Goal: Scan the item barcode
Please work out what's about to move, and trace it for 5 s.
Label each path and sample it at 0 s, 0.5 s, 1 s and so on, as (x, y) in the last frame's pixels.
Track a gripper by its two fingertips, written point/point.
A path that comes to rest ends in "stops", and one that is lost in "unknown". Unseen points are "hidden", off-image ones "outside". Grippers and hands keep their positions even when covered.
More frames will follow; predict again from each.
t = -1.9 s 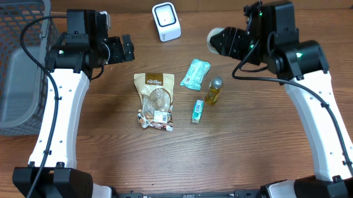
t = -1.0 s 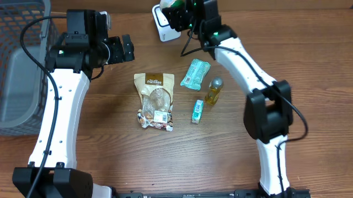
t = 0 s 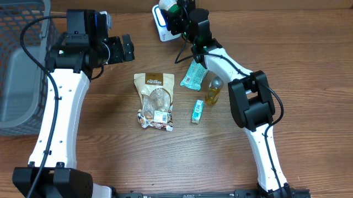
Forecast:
jar with green lid: (169, 6) hidden hidden hidden (273, 91) (274, 92) (274, 92) (274, 92) (274, 92) hidden (274, 92)
robot's right gripper: (166, 11)/(178, 7) (168, 7)/(181, 3) outside (268, 58)/(282, 65) (267, 87)/(280, 95) (263, 89)/(285, 102) (270, 76)/(294, 91) (245, 72)/(272, 81) (211, 82)/(239, 84) (182, 102)/(211, 99) (177, 115)/(206, 113)

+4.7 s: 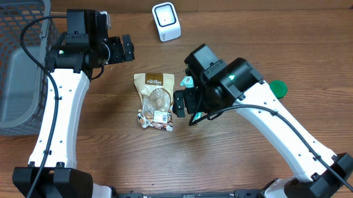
robot's right gripper: (177, 111)/(206, 107) (177, 115)/(205, 113) (177, 111)/(205, 109) (176, 110)/(204, 108) (180, 118)/(207, 117) (179, 118)/(205, 116) (177, 115)/(203, 114) (182, 122)/(209, 120) (184, 116)/(213, 114) (233, 92)/(264, 100) (242, 102)/(270, 115)

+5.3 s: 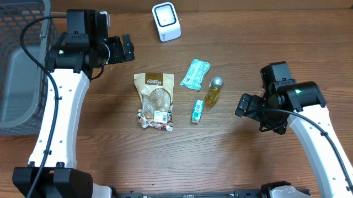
robot's right gripper: (239, 113)/(267, 125) (238, 111)/(266, 123) (236, 111)/(263, 124) (222, 115)/(248, 124) (182, 125)/(209, 123) (175, 117)/(202, 114) (179, 112)/(207, 109) (197, 85)/(228, 87) (201, 80)/(229, 87) (203, 81)/(229, 88) (206, 83)/(226, 89)

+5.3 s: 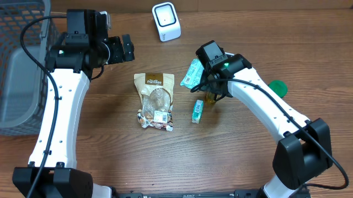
bottle of yellow liquid: (214, 91) (214, 92) (215, 92) (216, 92) (216, 92) (218, 91) (221, 89) (216, 96) (212, 102) (207, 106) (199, 112)
robot's right gripper: (208, 85)/(225, 89) (212, 90)/(225, 90) (209, 88)/(236, 87) (205, 84)/(231, 90) (207, 85)/(229, 90) (214, 86)/(222, 87) (226, 70)/(233, 71) (222, 88)/(226, 89) (219, 92)/(223, 93) (211, 99)/(214, 98) (202, 106)/(204, 104)

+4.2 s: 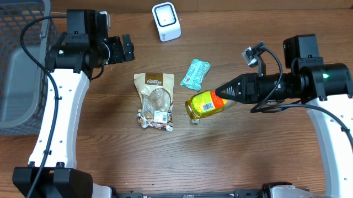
bottle of yellow liquid: (211, 103) (203, 109) (196, 115) (196, 115) (196, 115) (196, 115) (203, 106) (213, 95) (220, 64) (196, 31) hidden
robot's right gripper: (218, 93)/(222, 93) (205, 104)/(208, 102) (202, 106)/(204, 104) (202, 106)/(204, 104) (202, 106)/(204, 104) (202, 106)/(204, 104) (202, 105)/(204, 104) (211, 97)/(217, 95) (223, 59)/(231, 59) (193, 22)/(202, 19) (167, 5)/outside

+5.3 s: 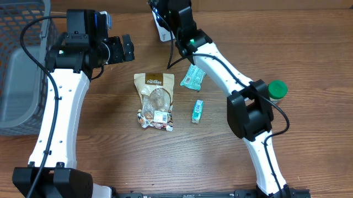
bottle of yellow liquid: hidden (170, 5) (211, 19) (252, 33) (274, 58) (282, 59) (282, 59) (282, 59) (281, 58) (289, 64) (288, 63)
robot's right gripper: (166, 2)/outside (168, 6)/(174, 1) outside (249, 13)/(258, 12) (280, 50)/(288, 52) (285, 50)/(293, 53) (285, 50)/(292, 53) (285, 50)/(292, 53) (285, 49)/(292, 51) (292, 55)/(300, 57) (292, 53)/(301, 56)

